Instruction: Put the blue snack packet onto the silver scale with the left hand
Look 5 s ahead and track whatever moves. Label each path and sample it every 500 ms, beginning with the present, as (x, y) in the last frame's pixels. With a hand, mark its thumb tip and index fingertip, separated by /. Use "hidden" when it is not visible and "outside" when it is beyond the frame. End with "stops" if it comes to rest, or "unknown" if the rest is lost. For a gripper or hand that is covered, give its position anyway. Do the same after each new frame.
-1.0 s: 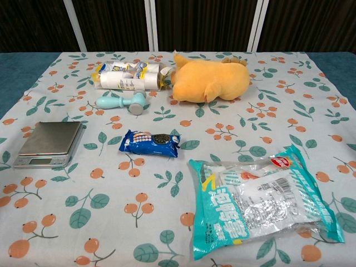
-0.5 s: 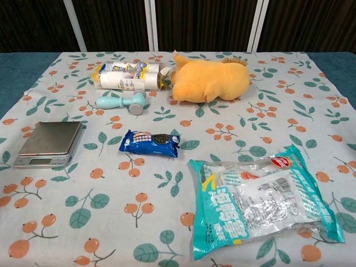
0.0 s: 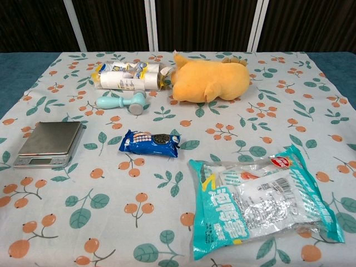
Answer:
blue snack packet: (150, 144) (150, 144) (150, 144) (150, 144) (150, 144) (150, 144) (149, 143) (144, 133) (117, 106) (70, 99) (46, 114)
left robot hand: outside (0, 78)/(7, 21) (64, 115)/(89, 62) (117, 143)/(147, 95) (141, 156)/(167, 112) (153, 158)/(175, 126) (156, 155)/(173, 129) (152, 142)/(167, 120) (125, 114)/(141, 92) (79, 106)/(97, 83) (55, 121)/(73, 99)

